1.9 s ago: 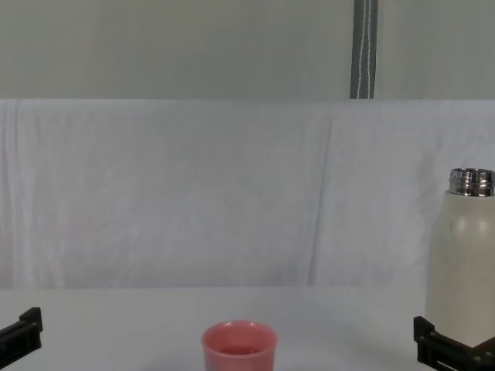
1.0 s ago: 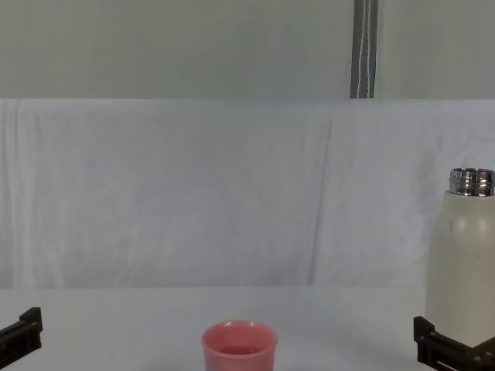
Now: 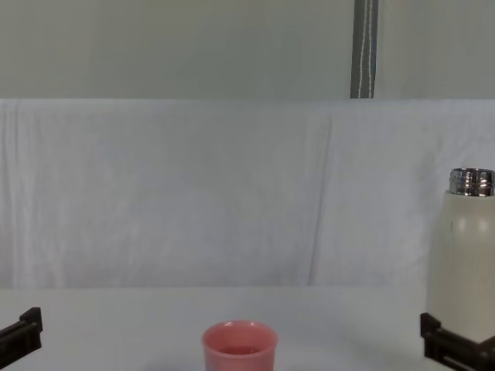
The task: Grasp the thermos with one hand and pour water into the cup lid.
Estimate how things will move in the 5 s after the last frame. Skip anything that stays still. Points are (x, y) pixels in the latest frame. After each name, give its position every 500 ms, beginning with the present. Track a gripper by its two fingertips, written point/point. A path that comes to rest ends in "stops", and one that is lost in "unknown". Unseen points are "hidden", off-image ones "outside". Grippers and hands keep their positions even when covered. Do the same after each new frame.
cream thermos with steel neck: (463, 278) (463, 278) (463, 278) (463, 278) (463, 278) (463, 278) (463, 278) (463, 274) (460, 253) (447, 224) (407, 192)
robot's right gripper: (422, 314)/outside (436, 293)/outside (441, 283)/outside (442, 274)/outside (436, 270)/outside (427, 267)/(492, 262) (423, 264)/(487, 260) (425, 264)/(486, 260) (424, 235)/(485, 228) (403, 211)/(460, 187) (359, 195)/(406, 146)

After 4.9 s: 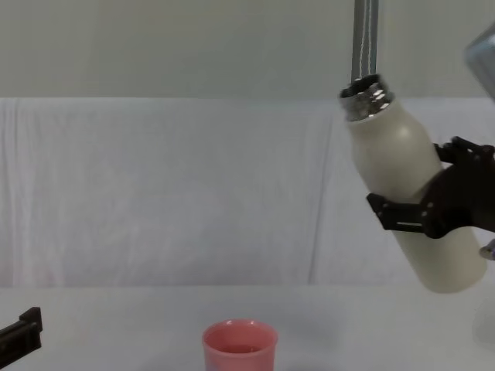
cream thermos with steel neck: (412, 188) (388, 211) (363, 234) (348, 260) (352, 278) (358, 275) (357, 271) (351, 273) (350, 280) (351, 283) (353, 278)
robot's right gripper: (367, 194)/(415, 149) (336, 211)/(376, 154) (319, 252)/(350, 188) (308, 286)/(336, 219) (313, 309)/(337, 240) (321, 305)/(342, 236) (325, 293)/(344, 224) (315, 303)/(330, 232) (317, 314)/(327, 242) (320, 320)/(326, 248) (324, 312)/(327, 240)

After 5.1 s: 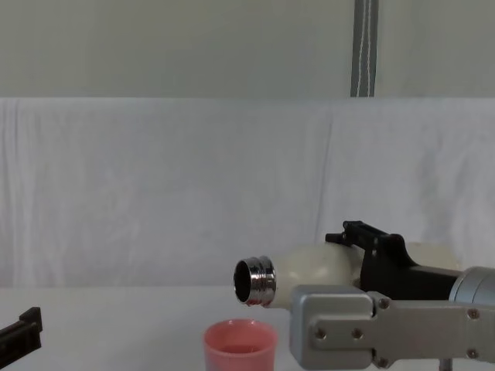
cream thermos with steel neck: (353, 277) (355, 276) (353, 276) (353, 276) (353, 276) (356, 273) (359, 271) (361, 269) (364, 267) (362, 266) (357, 263)
robot's right gripper: (325, 310)/(328, 239) (327, 310)/(328, 238) (328, 310)/(326, 238) (328, 310)/(326, 238) (328, 310)/(326, 238) (331, 310)/(328, 239) (333, 306)/(328, 235) (339, 299)/(334, 229) (340, 299)/(336, 229) (337, 299)/(333, 229) (325, 297)/(329, 226)

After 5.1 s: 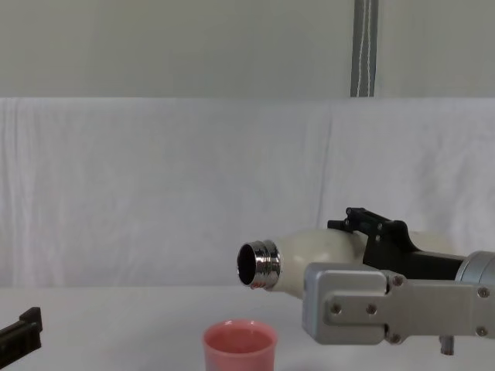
cream thermos with steel neck: (356, 263) (358, 250) (367, 240) (384, 234) (403, 241) (416, 244) (416, 244) (420, 247) (430, 253) (443, 263) (450, 273)
robot's right gripper: (325, 296)/(329, 225) (321, 277)/(342, 208) (327, 264)/(358, 199) (341, 251)/(382, 194) (359, 249)/(410, 201) (374, 247)/(431, 208) (373, 246)/(429, 207) (371, 242)/(429, 205) (387, 241)/(448, 214) (402, 253)/(465, 234) (409, 261)/(473, 248)

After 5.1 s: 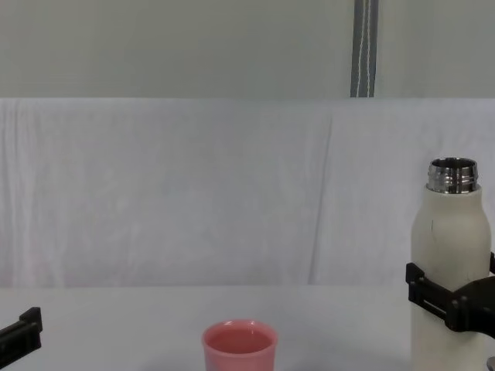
cream thermos with steel neck: (450, 275) (453, 279) (452, 274) (454, 274) (458, 277) stops
robot's right gripper: (408, 262)/(472, 250) (411, 266)/(475, 256) (410, 261)/(473, 251) (413, 259)/(475, 250) (418, 264)/(481, 258) (420, 265)/(483, 260) (421, 260)/(484, 255) (420, 262)/(483, 256) (420, 262)/(483, 255) (419, 261)/(485, 254) (421, 262)/(487, 256)

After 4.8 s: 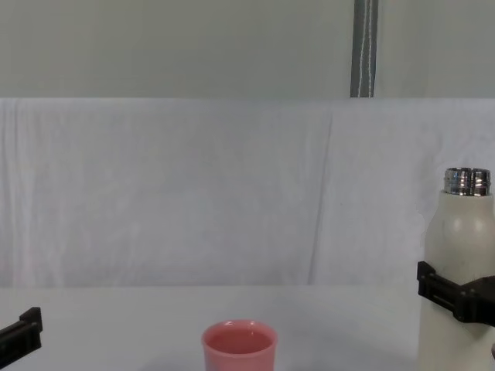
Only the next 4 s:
robot's right gripper: (419, 262)/(486, 255) (423, 263)/(490, 258) (428, 271)/outside (433, 278)/outside (443, 293)/outside (435, 312)/outside (406, 333)/(475, 318) (383, 356)/(452, 339) (380, 361)/(448, 343)

